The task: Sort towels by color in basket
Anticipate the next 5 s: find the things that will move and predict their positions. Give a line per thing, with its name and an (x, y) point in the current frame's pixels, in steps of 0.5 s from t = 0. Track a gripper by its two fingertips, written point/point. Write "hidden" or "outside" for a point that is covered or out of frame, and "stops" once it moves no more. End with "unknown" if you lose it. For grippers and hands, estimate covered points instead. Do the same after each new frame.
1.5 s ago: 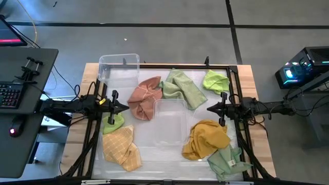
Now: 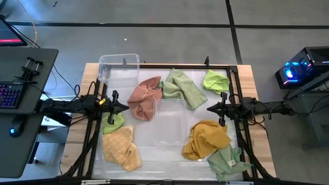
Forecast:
mustard yellow towel: (206, 139) (206, 139) (206, 139) (206, 139) (207, 138) (209, 135) (210, 133) (205, 125) (189, 110) (179, 123) (176, 123)
robot's left gripper: (129, 108)/(129, 108) (129, 107)/(129, 107) (129, 106)/(129, 106) (129, 106)/(129, 106) (129, 106)/(129, 106) (129, 106)/(129, 106) (129, 106)/(129, 106) (119, 98)/(119, 98) (104, 84)/(104, 84) stops
robot's right gripper: (207, 110)/(207, 110) (217, 104)/(217, 104) (218, 81)/(218, 81) (205, 111)/(206, 110) (206, 132)/(208, 124) (204, 140)/(206, 131) (207, 135)/(210, 131) (216, 114)/(216, 114) (192, 98)/(192, 97) (176, 118)/(176, 118) (166, 116)/(169, 115)

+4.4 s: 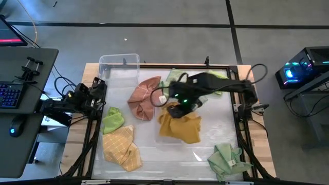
mustard yellow towel: (179, 123) (176, 123) (175, 124) stops
robot's left gripper: (105, 84)/(104, 84) (105, 84)/(105, 84) (105, 84)/(105, 84) (105, 84)/(105, 84) (106, 84)/(106, 84) (107, 84)/(107, 84) (107, 84)/(107, 84) (107, 84)/(107, 84) (108, 85)/(108, 85) (113, 88)/(113, 88) (128, 100)/(128, 100)
robot's right gripper: (178, 118)/(178, 117) (168, 116)/(170, 115) (166, 113)/(172, 109) (199, 126)/(205, 124) (194, 121)/(198, 122) (186, 113)/(186, 113) (166, 120)/(166, 120) (160, 122)/(163, 121) (168, 123)/(171, 121) (172, 123)/(175, 119) (193, 112)/(196, 108)

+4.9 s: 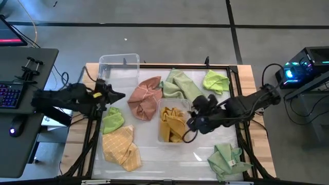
lime green towel: (113, 121) (113, 121) (112, 121) (115, 121) (124, 112) (124, 76) (124, 57) (123, 64) (122, 72) (122, 75) (122, 75)
robot's left gripper: (126, 96)/(126, 96) (120, 115)/(120, 115) (112, 120)/(118, 123) (116, 122)/(118, 123) (132, 112)/(132, 112) (127, 64)/(127, 64) (117, 63)/(120, 65) (118, 68)/(123, 71) (130, 91)/(132, 94) (130, 126)/(132, 130) (120, 143)/(124, 153)
robot's right gripper: (189, 112)/(193, 108) (199, 119)/(202, 115) (194, 120)/(197, 116) (193, 118)/(196, 113) (193, 115)/(196, 111) (191, 109)/(195, 105) (190, 108)/(194, 105) (190, 111)/(193, 108) (190, 113)/(193, 109) (190, 113)/(193, 109) (190, 115)/(194, 111)

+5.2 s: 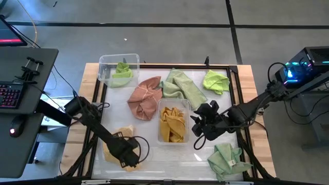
light orange checked towel: (121, 148) (125, 150) (140, 136) (149, 106) (153, 90) (161, 90) (171, 100) (173, 125) (174, 125) (175, 125) (177, 126)
robot's left gripper: (121, 145)/(124, 155) (126, 149)/(126, 151) (134, 135)/(134, 135) (139, 107)/(139, 107) (150, 90)/(150, 90) (160, 90)/(160, 91) (144, 71)/(145, 79) (138, 69)/(140, 76) (138, 73)/(140, 81) stops
robot's right gripper: (191, 116)/(194, 113) (190, 126)/(193, 122) (174, 128)/(175, 123) (162, 104)/(163, 94) (154, 97)/(156, 87) (155, 95)/(156, 90) (176, 107)/(176, 107) (172, 121)/(172, 120) (174, 116)/(178, 114) (168, 120)/(171, 118) (172, 124)/(174, 123)

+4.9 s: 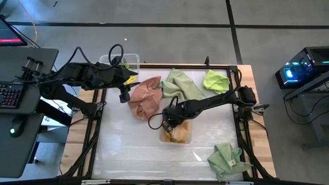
sage green towel with tag: (227, 162) (227, 162) (227, 162) (227, 162) (227, 162) (228, 163) (224, 153) (214, 127) (187, 105) (162, 99) (148, 90)
robot's left gripper: (138, 74)/(140, 82) (138, 74)/(140, 82) (129, 85)/(132, 91) (140, 106)/(141, 112) (142, 106)/(143, 112) (142, 108)/(143, 113) (146, 96)/(147, 103) (154, 88)/(154, 95) (160, 80)/(161, 91) (161, 84)/(162, 99) (160, 94)/(159, 104)
robot's right gripper: (171, 123)/(173, 122) (173, 125)/(174, 124) (184, 115)/(186, 110) (204, 123)/(211, 119) (219, 160)/(228, 157) (222, 159)/(230, 157) (218, 152)/(219, 152) (226, 131)/(226, 131) (194, 92)/(194, 92) (159, 95)/(159, 94) (157, 89)/(158, 89)

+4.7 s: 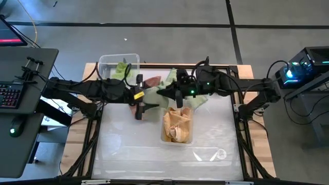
sage green towel with tag: (157, 100) (142, 84) (127, 67) (120, 63) (119, 68) (119, 69) (120, 70) stops
robot's left gripper: (159, 92)/(159, 105) (159, 98)/(159, 100) (125, 62)/(126, 63) (118, 49)/(119, 50) (119, 62)/(122, 64) (110, 68)/(116, 69) (112, 65)/(120, 66) (111, 66)/(120, 67) (120, 73)/(122, 73) (117, 68)/(119, 68) (117, 62)/(120, 62)
robot's right gripper: (158, 92)/(158, 92) (159, 87)/(159, 86) (188, 67)/(190, 65) (190, 81)/(192, 78) (201, 75)/(203, 72) (203, 66)/(204, 63) (205, 62)/(207, 59) (200, 68)/(201, 65) (195, 71)/(196, 69) (194, 69)/(195, 67) (196, 77)/(199, 73)

